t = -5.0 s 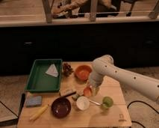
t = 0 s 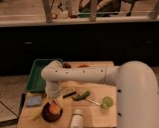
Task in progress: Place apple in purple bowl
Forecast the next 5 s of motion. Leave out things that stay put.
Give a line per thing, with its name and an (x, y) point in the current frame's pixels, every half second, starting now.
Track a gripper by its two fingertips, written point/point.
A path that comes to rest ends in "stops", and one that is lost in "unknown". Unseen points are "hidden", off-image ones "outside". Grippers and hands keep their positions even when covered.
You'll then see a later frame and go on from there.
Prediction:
red apple: (55, 109) (55, 108) (55, 108) (55, 108) (55, 107) (55, 107) (55, 106) (55, 106) stops
robot's right gripper: (54, 106)/(52, 106) (53, 107)/(51, 107) (52, 108)/(50, 107) (52, 108)/(50, 107) (52, 107)/(50, 107) (52, 107)/(50, 106) (52, 106)/(50, 106) (53, 106)/(50, 106) (54, 106)/(50, 106) (54, 105)/(50, 106) (56, 105)/(48, 105)

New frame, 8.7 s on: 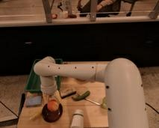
red apple: (53, 105) (52, 105) (51, 107) (54, 110) (54, 113) (54, 114) stops
robot's right gripper: (53, 105)/(49, 105) (59, 104)/(42, 104) (60, 104)/(41, 104) stops

